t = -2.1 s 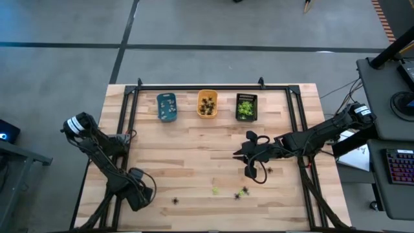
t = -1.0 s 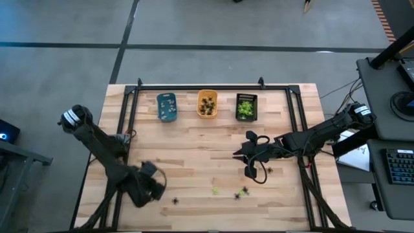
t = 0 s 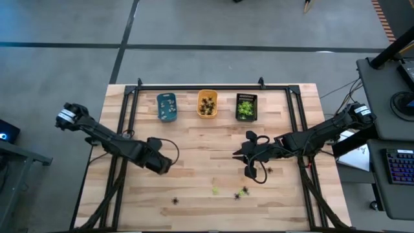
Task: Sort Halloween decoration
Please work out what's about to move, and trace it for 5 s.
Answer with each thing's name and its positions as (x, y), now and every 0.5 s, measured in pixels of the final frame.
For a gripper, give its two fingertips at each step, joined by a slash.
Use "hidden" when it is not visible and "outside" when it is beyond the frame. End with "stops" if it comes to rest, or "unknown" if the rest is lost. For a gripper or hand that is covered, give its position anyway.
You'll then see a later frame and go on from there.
robot's left gripper: (155, 156)/(160, 158) (153, 158)/(159, 160) (154, 158)/(159, 159) (155, 157)/(160, 158) (156, 157)/(159, 158) (157, 158)/(160, 158) (158, 158)/(159, 158) (160, 158)/(160, 158) (167, 131)/(167, 132) (166, 104)/(166, 104) (167, 105)/(169, 107)

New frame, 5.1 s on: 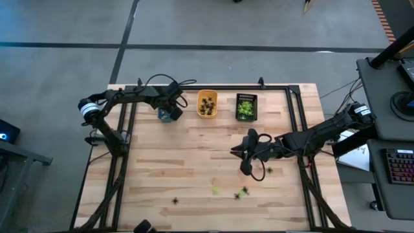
small white decoration: (248, 179) (248, 179) (248, 179) (248, 179) (248, 179) (248, 179) (248, 179) (247, 178) (247, 177) hidden (210, 138)
robot's left gripper: (168, 103)/(171, 107) (171, 96)/(175, 100) (188, 109)/(190, 115) (196, 132)/(197, 139) (195, 132)/(197, 139) (195, 132)/(197, 138) (195, 132)/(197, 138) (195, 132)/(197, 138) (195, 132)/(197, 138) (195, 131)/(197, 138) (191, 139)/(192, 145)
robot's right gripper: (230, 152)/(231, 150) (230, 159)/(231, 158) (245, 162)/(246, 160) (261, 164)/(260, 162) (262, 168)/(261, 162) (263, 169)/(262, 164) (262, 169)/(261, 166) (261, 168)/(261, 168) (255, 167)/(255, 167) (237, 165)/(237, 165) (217, 150)/(217, 150)

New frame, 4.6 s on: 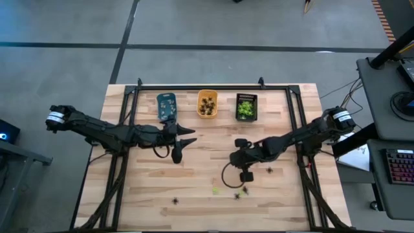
small white decoration: hidden (210, 138) (204, 120) (192, 107) (177, 96) (173, 98) (170, 101) stops
robot's left gripper: (195, 132)/(197, 138) (189, 141)/(190, 147) (182, 124)/(185, 128) (188, 121)/(189, 123) (181, 135)/(181, 137) (167, 129)/(167, 131) (166, 131)/(166, 133) (170, 134)/(170, 136) (177, 142)/(177, 144) (181, 164)/(181, 165) (173, 194)/(172, 196)
robot's right gripper: (233, 164)/(233, 164) (213, 145)/(213, 145) (204, 120)/(204, 120) (195, 106)/(195, 106) (179, 96)/(179, 96) (170, 98)/(170, 98) (169, 97)/(169, 97) (182, 106)/(182, 106) (212, 128)/(212, 128) (222, 161)/(222, 161) (207, 184)/(207, 184)

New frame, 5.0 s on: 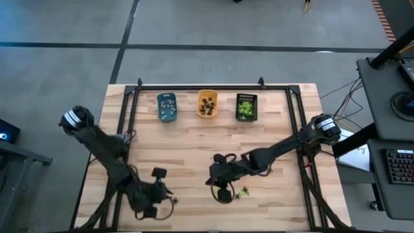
black toy spider: (175, 201) (175, 201) (175, 201) (176, 201) (177, 200) (178, 199) (178, 198) (178, 196) (177, 195) stops
robot's right gripper: (207, 184)/(207, 184) (195, 190)/(195, 190) (183, 197)/(183, 197) (183, 199)/(184, 197) (181, 204)/(182, 195) (179, 204)/(180, 194) (181, 201)/(182, 192) (182, 195)/(183, 187) (181, 194)/(181, 191) (180, 194)/(180, 192) (179, 190)/(179, 190)

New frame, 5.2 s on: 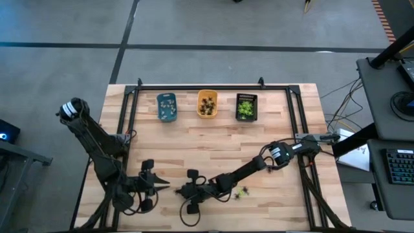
black toy spider: (175, 192) (177, 183) (183, 162) hidden hidden (205, 100) stops
robot's left gripper: (169, 184)/(169, 186) (169, 179)/(170, 181) (165, 167)/(166, 169) (166, 156)/(167, 158) (167, 153)/(167, 155) (167, 153)/(167, 155) (167, 152)/(168, 154) (173, 160)/(174, 162) (190, 171)/(190, 173) (204, 177)/(204, 179) (212, 186)/(212, 188)
robot's right gripper: (179, 190)/(179, 190) (179, 183)/(179, 183) (187, 155)/(187, 155) (198, 112)/(198, 112) (208, 99)/(208, 99) (208, 98)/(209, 95) (214, 106)/(215, 103) (226, 144)/(226, 141) (229, 176)/(230, 173) (233, 186)/(235, 184) (229, 193)/(229, 189)

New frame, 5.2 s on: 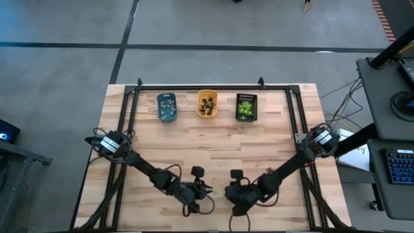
robot's right gripper: (225, 195)/(225, 191) (220, 194)/(220, 188) (217, 193)/(216, 187) (216, 189)/(216, 185) (216, 187)/(216, 187) (216, 187)/(216, 187) (216, 184)/(216, 184) (220, 184)/(220, 183) (217, 185)/(220, 179) stops

